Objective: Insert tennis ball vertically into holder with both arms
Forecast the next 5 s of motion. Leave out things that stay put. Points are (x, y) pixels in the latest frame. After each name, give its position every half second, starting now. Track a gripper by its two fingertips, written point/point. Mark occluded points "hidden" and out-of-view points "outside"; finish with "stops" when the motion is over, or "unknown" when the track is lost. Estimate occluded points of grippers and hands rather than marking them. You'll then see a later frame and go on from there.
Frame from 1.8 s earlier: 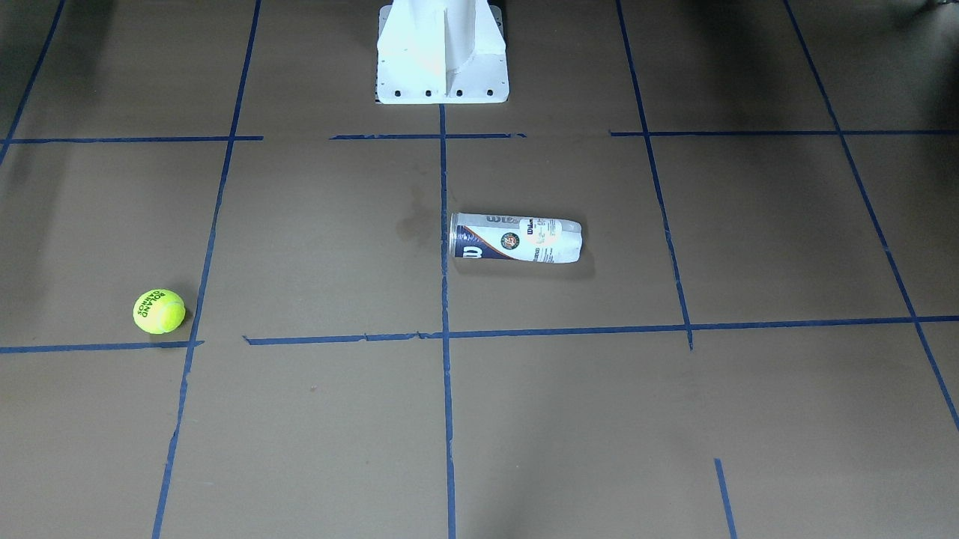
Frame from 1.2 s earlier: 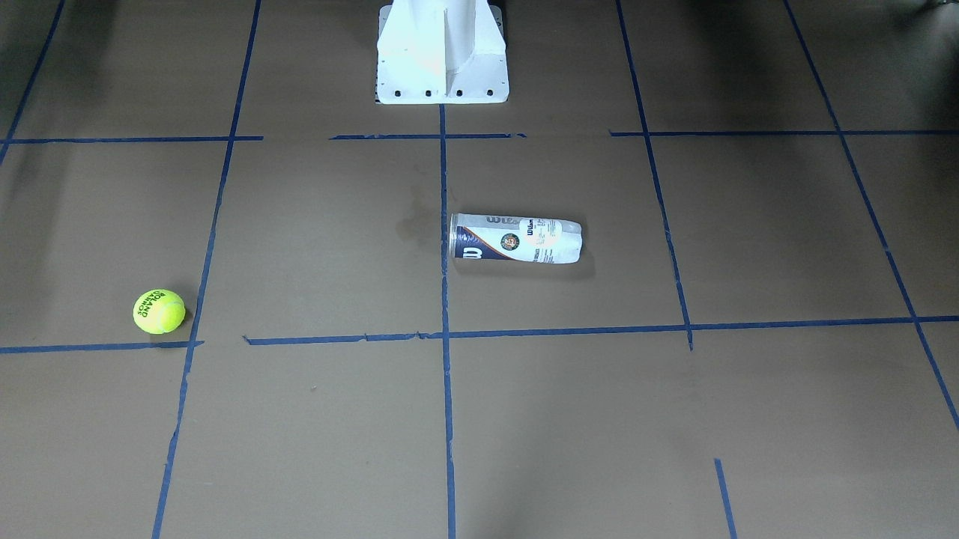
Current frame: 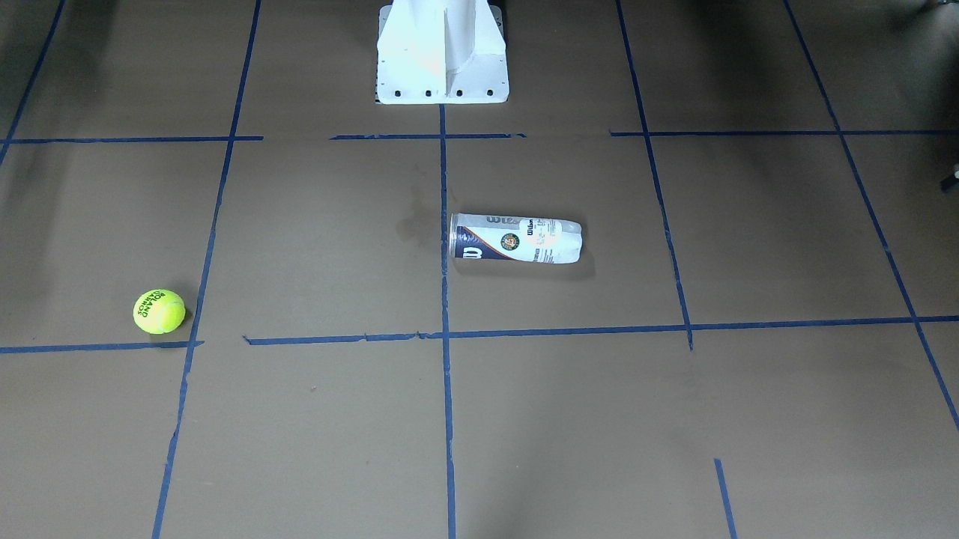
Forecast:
robot's left gripper: outside/(946, 191) (926, 256)/(872, 215) (790, 279)/(742, 233) (638, 269)/(605, 220) (553, 256)/(530, 207) (502, 241)/(488, 195) (477, 258)/(471, 213) (466, 261)/(468, 218) (460, 247)/(464, 207) (455, 250)/(459, 211) (456, 260)/(460, 222)

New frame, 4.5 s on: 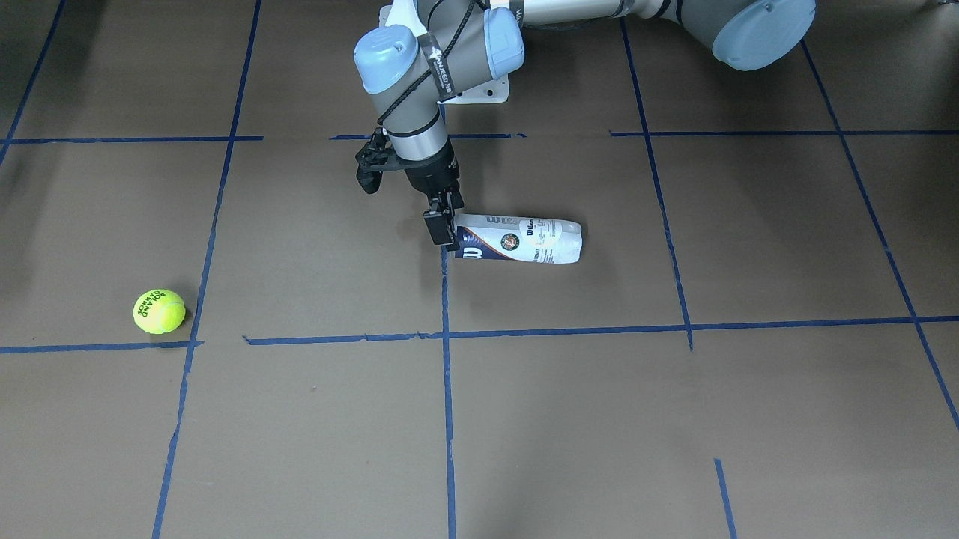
white and blue tennis ball can: (517, 238) (518, 239) (519, 239) (520, 240) (503, 238) (487, 236) (466, 228) (435, 204) (404, 181) (412, 189) (416, 195)
robot's left gripper: (455, 250)/(459, 211) (456, 260)/(461, 222) (461, 263)/(466, 225) (463, 264)/(468, 226) (462, 264)/(466, 235) (446, 263)/(449, 238) (409, 237)/(404, 214) (385, 205)/(369, 177) (398, 184)/(379, 151) (413, 196)/(396, 161) (417, 201)/(400, 167)
robot's right gripper: outside outside outside outside outside outside outside outside outside (69, 302)/(12, 311) (151, 323)/(90, 326)

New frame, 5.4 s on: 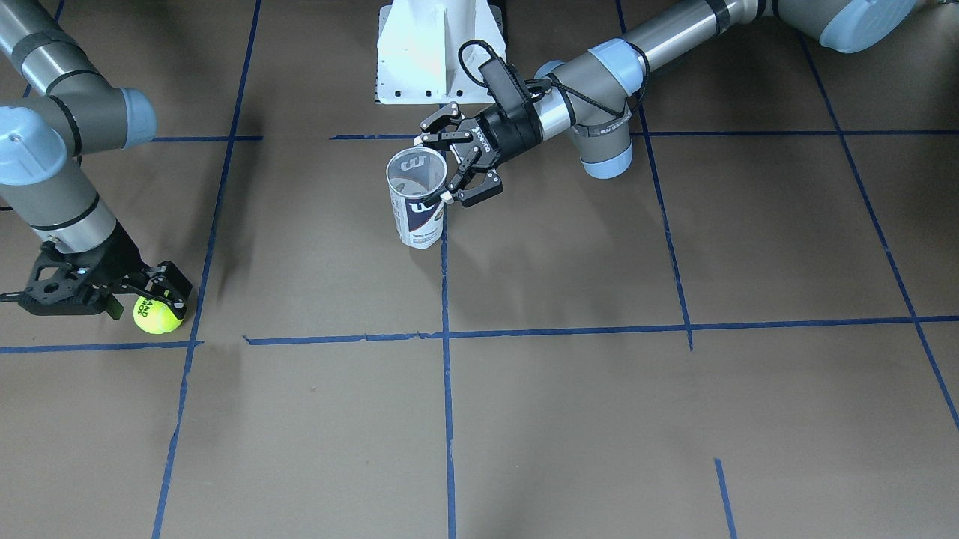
yellow tennis ball: (159, 311) (164, 310) (170, 308) (175, 307) (273, 236) (372, 164) (398, 158) (417, 159) (426, 171) (431, 191) (434, 216)
robot's right gripper: (181, 319)/(122, 319) (195, 314)/(137, 314) (195, 314)/(141, 315) (197, 310)/(155, 312) (296, 230)/(250, 230) (398, 164)/(354, 167) (430, 147)/(387, 151) (442, 160)/(396, 162) (455, 160)/(393, 161) (430, 174)/(367, 173) (321, 212)/(257, 211)

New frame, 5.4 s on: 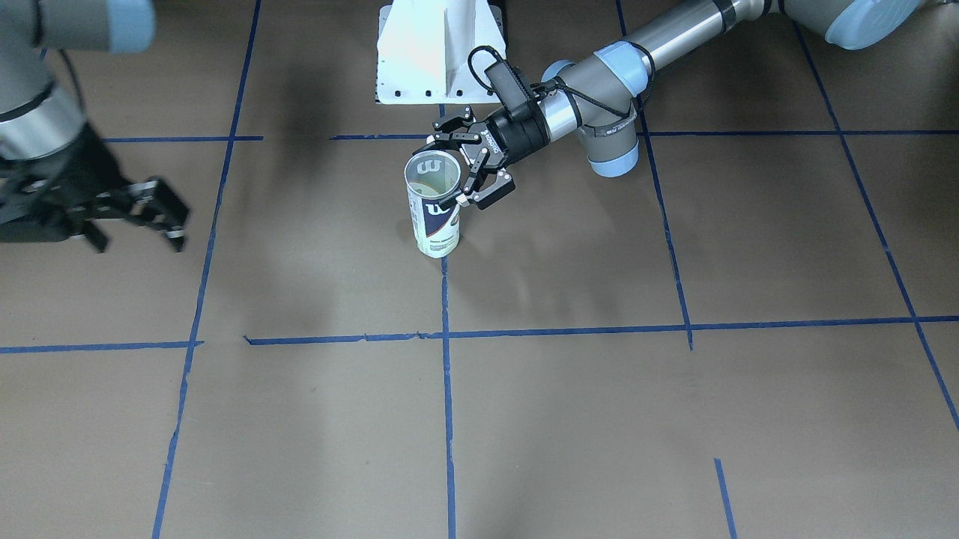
yellow tennis ball: hidden hidden hidden hidden hidden hidden hidden hidden hidden (102, 350) (245, 251)
robot's right gripper: (186, 248)/(116, 249) (4, 305)/outside outside outside outside outside outside outside outside (148, 298)/(104, 302) (329, 157)/(290, 161)

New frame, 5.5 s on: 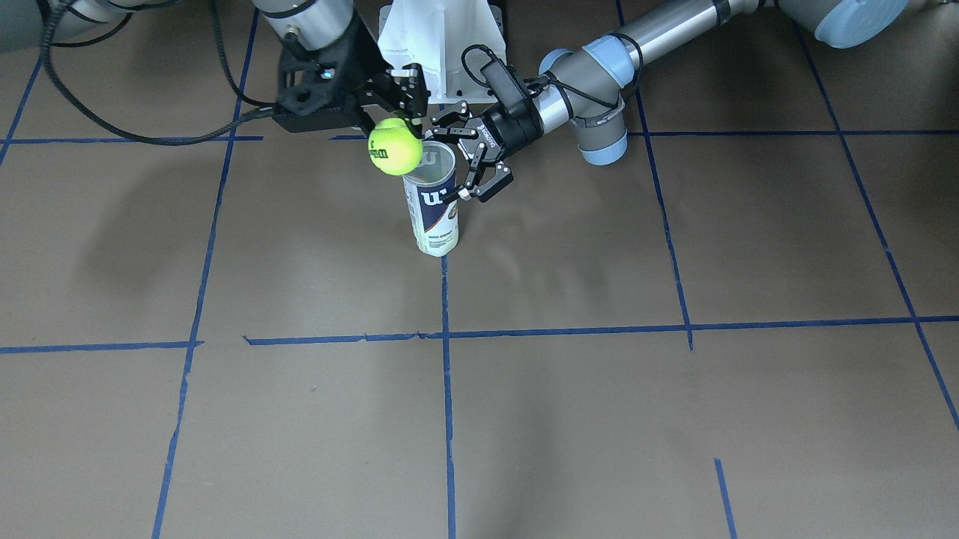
yellow tennis ball: (396, 147) (410, 170) (424, 193) (433, 208) stops
robot's left gripper: (440, 201)/(414, 157) (439, 201)/(414, 157) (440, 201)/(414, 157) (440, 201)/(414, 157) (451, 202)/(424, 158) (507, 203)/(476, 161) (567, 251)/(526, 210) (661, 326)/(604, 295) (812, 375)/(738, 354) outside outside
robot's right gripper: (417, 134)/(379, 138) (438, 139)/(400, 142) (450, 146)/(409, 149) (464, 146)/(403, 150) (447, 155)/(384, 159) (360, 197)/(293, 198) (183, 259)/(111, 258) (12, 300)/outside outside outside outside

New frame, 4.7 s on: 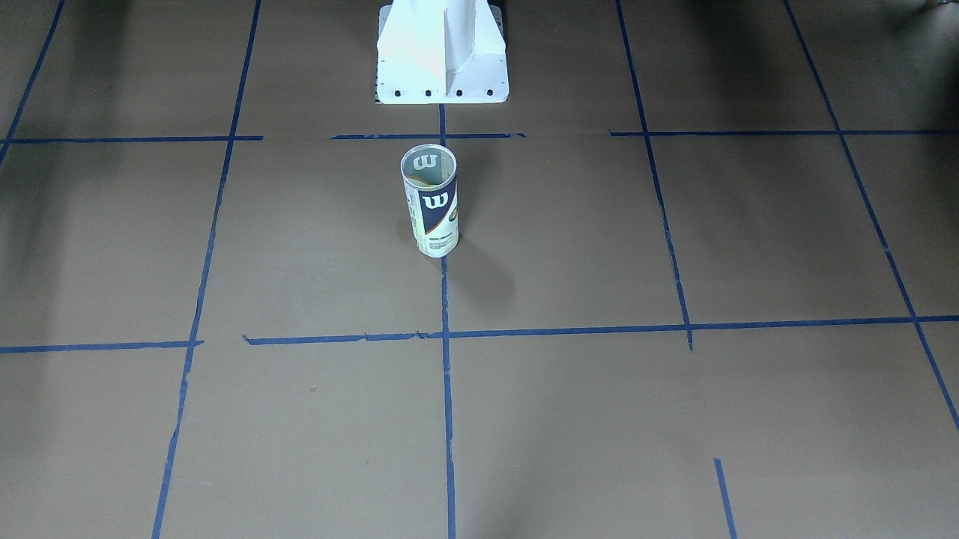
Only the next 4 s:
robot's left gripper: outside outside outside outside outside/(954, 212) outside/(950, 211) outside/(956, 201) outside outside

